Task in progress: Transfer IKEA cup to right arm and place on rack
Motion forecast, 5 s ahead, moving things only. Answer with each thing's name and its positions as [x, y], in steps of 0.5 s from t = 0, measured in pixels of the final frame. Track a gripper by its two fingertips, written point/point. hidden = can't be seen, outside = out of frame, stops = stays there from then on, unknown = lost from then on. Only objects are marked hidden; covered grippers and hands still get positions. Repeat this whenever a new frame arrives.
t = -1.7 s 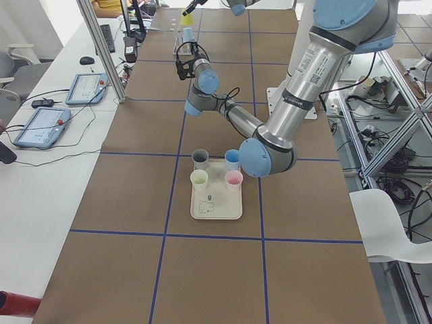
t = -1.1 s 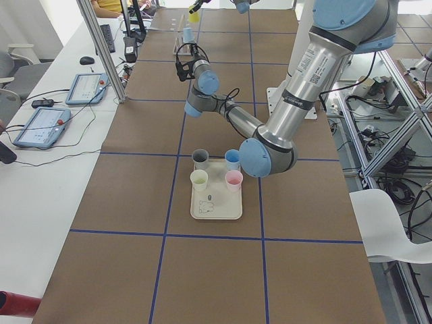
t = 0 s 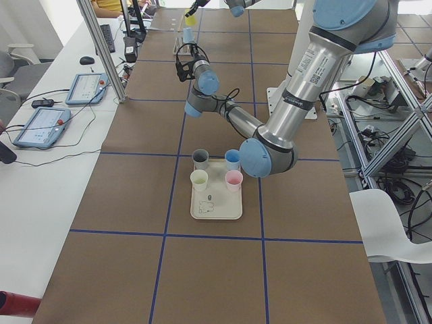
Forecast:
yellow cup: [190, 20] [190, 21] [189, 22] [189, 24] [189, 26] [188, 28] stops
robot's left gripper: [194, 59]/[191, 45] [194, 58]/[191, 44] [194, 58]/[191, 44] [194, 58]/[191, 43] [195, 57]/[192, 43] [194, 58]/[191, 43] [190, 66]/[189, 51] [176, 99]/[181, 84] [170, 138]/[178, 126] [169, 170]/[178, 158] [176, 184]/[183, 172]
robot's right gripper: [186, 16]/[188, 11] [185, 17]/[187, 13] [185, 19]/[188, 14] [183, 21]/[186, 16] [183, 23]/[185, 18] [183, 23]/[187, 17] [185, 22]/[188, 16] [190, 26]/[192, 21] [195, 39]/[197, 35] [191, 44]/[194, 38] [196, 45]/[198, 37]

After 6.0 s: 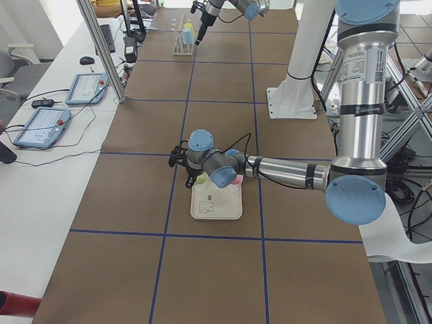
pale cream cup: [199, 180] [199, 180] [199, 180] [194, 179] [190, 166] [185, 132] [181, 98] [185, 76] [191, 56] [194, 43] [196, 33]
robot's left gripper: [190, 186]/[195, 176] [192, 189]/[196, 179] [197, 189]/[199, 184] [198, 184]/[198, 184] [187, 183]/[188, 182] [180, 159]/[180, 159] [180, 108]/[180, 107] [194, 76]/[194, 76] [197, 64]/[197, 63] [198, 51]/[198, 51] [198, 41]/[198, 41]
robot's right gripper: [197, 45]/[199, 37] [197, 45]/[199, 37] [197, 44]/[199, 37] [197, 44]/[199, 37] [197, 45]/[199, 37] [197, 46]/[200, 40] [196, 49]/[203, 48] [191, 43]/[200, 50] [191, 36]/[198, 46] [188, 26]/[196, 37] [189, 18]/[198, 32]

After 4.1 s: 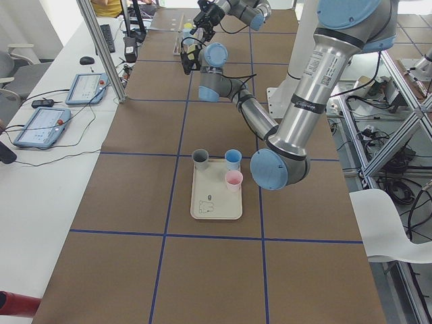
pale cream cup: [192, 53] [194, 41] [195, 32] [194, 27] [194, 25] [195, 23] [196, 20] stops
robot's left gripper: [197, 62]/[197, 62] [198, 49]/[198, 49] [198, 41]/[198, 40] [198, 36]/[198, 36] [197, 34]/[196, 33] [198, 32]/[198, 32] stops
robot's right gripper: [191, 34]/[198, 45] [188, 25]/[196, 36] [189, 18]/[199, 32] [189, 15]/[200, 30] [189, 14]/[200, 29] [188, 12]/[199, 28] stops

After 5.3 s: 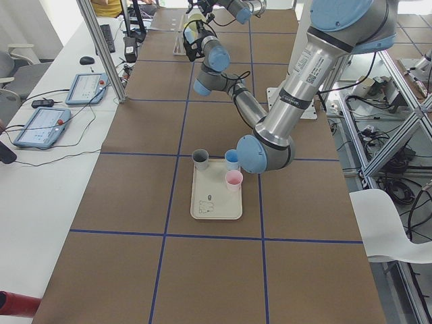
pale cream cup: [196, 20] [194, 19] [192, 17] [188, 15] [184, 11] [190, 7] [196, 3] [197, 4] [194, 9] [192, 11] [190, 14]
robot's left gripper: [199, 29]/[199, 28] [200, 33]/[197, 24] [201, 38]/[196, 24] [201, 39]/[196, 25] [200, 42]/[195, 28] [199, 44]/[194, 31] stops
robot's right gripper: [187, 14]/[196, 26] [187, 14]/[196, 25] [186, 13]/[194, 24] [179, 11]/[186, 22] [177, 5]/[182, 11] outside outside [190, 1]/outside [188, 7]/[191, 2] [185, 9]/[188, 5] [183, 11]/[186, 6]

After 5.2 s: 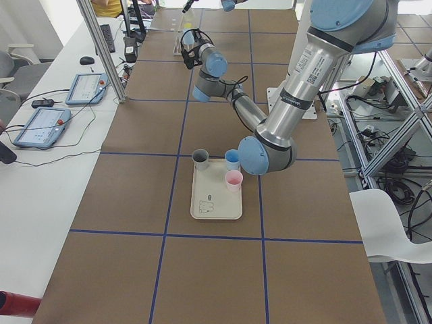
pale cream cup: [189, 15] [188, 17] [188, 19] [187, 21] stops
robot's left gripper: [198, 45]/[193, 32] [198, 45]/[193, 32] [198, 45]/[193, 32] [198, 45]/[193, 31] [198, 45]/[193, 31] [197, 48]/[193, 34] [200, 66]/[199, 51] [206, 106]/[208, 92] [219, 156]/[220, 143] [223, 178]/[224, 165] [231, 184]/[231, 171]
robot's right gripper: [183, 12]/[186, 7] [183, 14]/[186, 8] [182, 16]/[185, 11] [182, 19]/[184, 14] [182, 19]/[185, 12] [186, 16]/[189, 10] [190, 18]/[194, 14] [196, 28]/[199, 25] [198, 34]/[201, 32] [199, 37]/[202, 35] [200, 39]/[203, 37]

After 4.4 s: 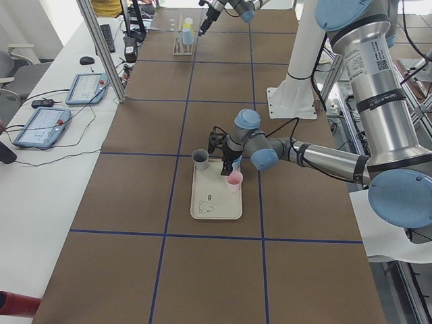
pink cup: [234, 180] [234, 180] [234, 180] [234, 180] [234, 180] [234, 180] [233, 179] [229, 167] [219, 143] [203, 103] [199, 75]
robot's left gripper: [222, 175]/[224, 162] [227, 183]/[227, 170] [238, 188]/[237, 172] [238, 191]/[237, 174] [236, 192]/[236, 174] [235, 192]/[234, 176] [234, 186]/[234, 185] [234, 181]/[234, 180] [216, 149]/[216, 148] [200, 105]/[200, 105] [202, 82]/[202, 82]
robot's right gripper: [199, 36]/[202, 34] [199, 38]/[203, 37] [200, 40]/[203, 38] [200, 39]/[203, 37] [200, 38]/[203, 37] [200, 38]/[204, 37] [200, 38]/[203, 37] [200, 38]/[203, 37] [199, 42]/[203, 42] [197, 46]/[203, 47] [198, 45]/[206, 47]

